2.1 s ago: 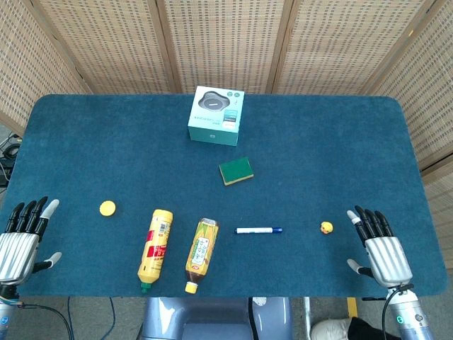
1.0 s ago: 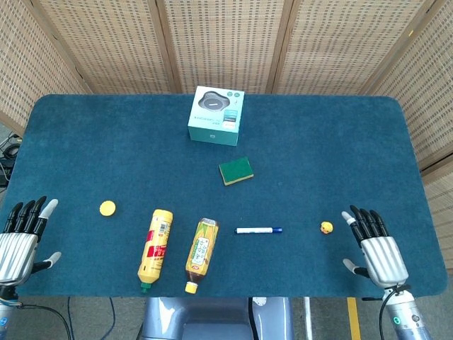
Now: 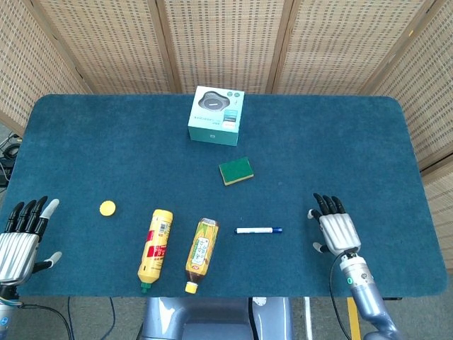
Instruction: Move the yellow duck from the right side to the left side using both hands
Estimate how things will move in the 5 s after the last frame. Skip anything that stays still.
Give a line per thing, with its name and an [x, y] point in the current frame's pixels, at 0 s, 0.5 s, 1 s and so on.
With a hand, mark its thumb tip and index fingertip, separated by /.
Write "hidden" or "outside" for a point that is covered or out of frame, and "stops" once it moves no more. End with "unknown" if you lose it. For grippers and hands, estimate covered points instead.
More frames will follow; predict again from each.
small yellow duck: hidden [326, 227] [326, 227] [326, 227] [326, 228] [319, 225] [292, 215] [256, 203] [243, 194] [238, 193] [234, 198]
right robot hand: [314, 244]/[309, 217] [320, 238]/[319, 218] [323, 235]/[321, 218] [326, 235]/[324, 220] [326, 235]/[326, 222] [319, 231]/[318, 218] [293, 222]/[291, 208] [257, 210]/[254, 196] [244, 201]/[241, 187] [239, 199]/[236, 186] [236, 205]/[232, 192]

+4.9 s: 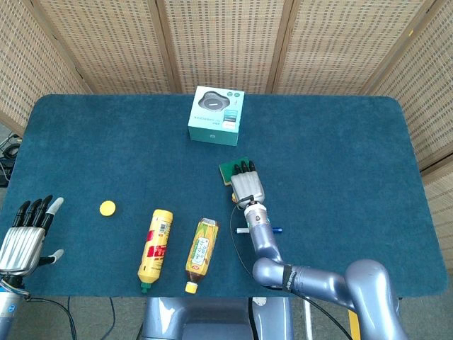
small yellow duck: [237, 198] [223, 201] [218, 197] [221, 196] stops
left robot hand: [62, 251]/[62, 198] [62, 251]/[62, 199] [64, 251]/[64, 199] [64, 252]/[65, 200] [64, 252]/[65, 200] [64, 253]/[64, 201] [63, 254]/[62, 201] [67, 255]/[68, 202] [85, 229]/[91, 175] [138, 199]/[156, 159] [170, 193]/[186, 168]
right robot hand: [239, 204]/[235, 191] [225, 208]/[220, 194] [219, 203]/[215, 190] [223, 203]/[217, 185] [226, 204]/[218, 177] [251, 200]/[244, 162] [306, 216]/[305, 172] [349, 239]/[354, 193] [362, 238]/[371, 192] [367, 235]/[379, 190] [374, 233]/[389, 188]

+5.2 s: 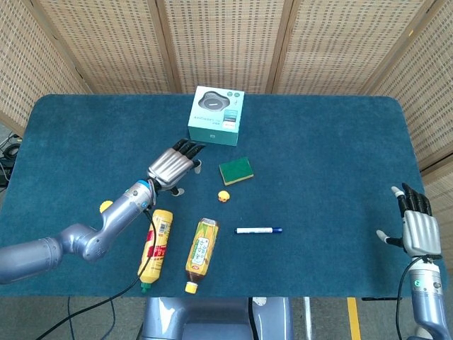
small yellow duck: [224, 196] [224, 196] [224, 196] [224, 196] [224, 196] [224, 196] [223, 197] [221, 199] [221, 199] [216, 194] [186, 186]
left robot hand: [183, 191]/[197, 172] [200, 197]/[214, 182] [210, 202]/[225, 188] [216, 205]/[231, 190] [216, 206]/[231, 191] [216, 206]/[230, 193] [215, 207]/[228, 194] [214, 208]/[226, 196] [214, 207]/[226, 195] [209, 202]/[221, 188] [179, 194]/[191, 180]
right robot hand: [377, 232]/[393, 188] [381, 230]/[397, 187] [382, 229]/[399, 186] [383, 229]/[401, 186] [384, 229]/[402, 186] [384, 229]/[402, 186] [384, 228]/[401, 186] [383, 228]/[401, 186] [382, 228]/[400, 186] stops

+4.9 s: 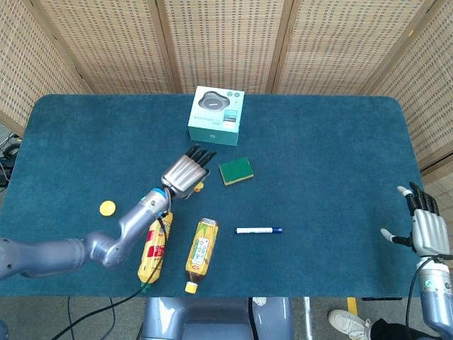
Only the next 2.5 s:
small yellow duck: [197, 186] [138, 188] [114, 199] [103, 206] [102, 206] [106, 208]
left robot hand: [190, 193]/[203, 180] [131, 196]/[141, 181] [108, 207]/[117, 192] [98, 214]/[106, 200] [97, 214]/[106, 196] [101, 213]/[115, 182]
right robot hand: [382, 229]/[399, 187] [376, 232]/[391, 188] [374, 233]/[388, 189] stops

